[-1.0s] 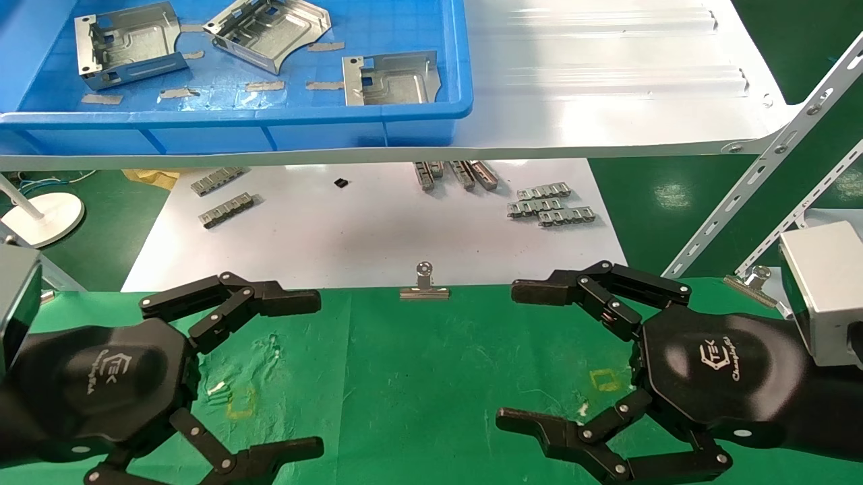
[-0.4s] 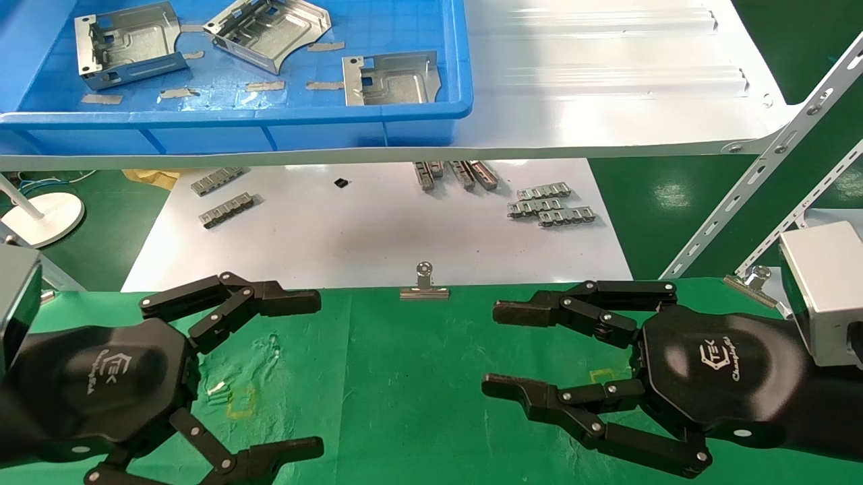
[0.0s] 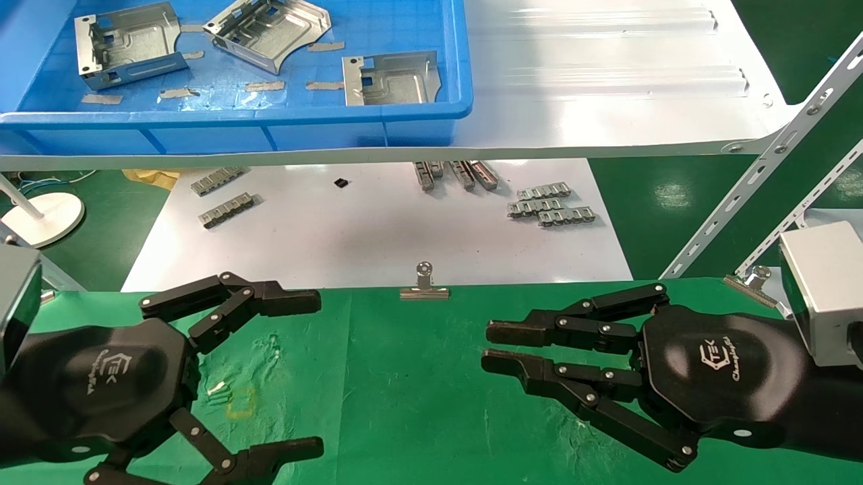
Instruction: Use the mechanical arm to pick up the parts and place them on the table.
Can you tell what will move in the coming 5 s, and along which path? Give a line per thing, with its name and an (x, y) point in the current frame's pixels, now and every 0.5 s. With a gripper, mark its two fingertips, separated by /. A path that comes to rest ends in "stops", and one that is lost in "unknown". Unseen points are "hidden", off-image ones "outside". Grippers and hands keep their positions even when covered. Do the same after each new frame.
stamped metal bracket: (268, 31) (268, 31) (268, 31) (268, 31) (268, 31) (268, 31) (274, 36) (280, 0) (314, 90) (284, 213) (253, 337)
robot's left gripper: (319, 429)/(316, 308) (323, 403)/(318, 284) (319, 74)/(282, 5) outside (271, 16)/outside (268, 20)/outside outside outside (294, 29)/(290, 16) (266, 262)/(266, 250) (243, 360)/(245, 350)
robot's right gripper: (487, 368)/(489, 330) (486, 353)/(487, 344) (486, 352)/(487, 345) (486, 352)/(487, 345) (486, 353)/(487, 344) (487, 367)/(489, 331) (495, 399)/(501, 307) (507, 422)/(512, 292) stops

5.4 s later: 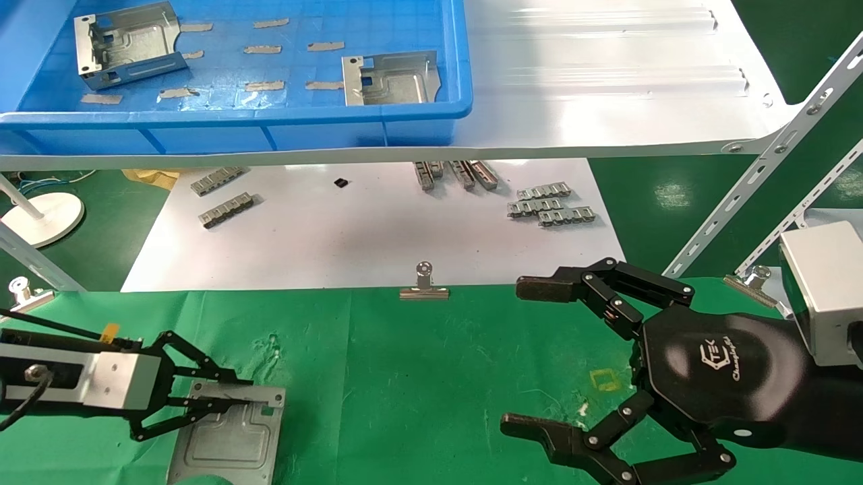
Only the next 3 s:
stamped metal bracket: (229, 435) (245, 422) stops
robot's left gripper: (245, 381)/(247, 371) (247, 353)/(247, 333) (243, 313)/(232, 271) (253, 322)/(238, 263) (280, 329)/(265, 260) (299, 344)/(286, 265) (312, 383)/(304, 283)

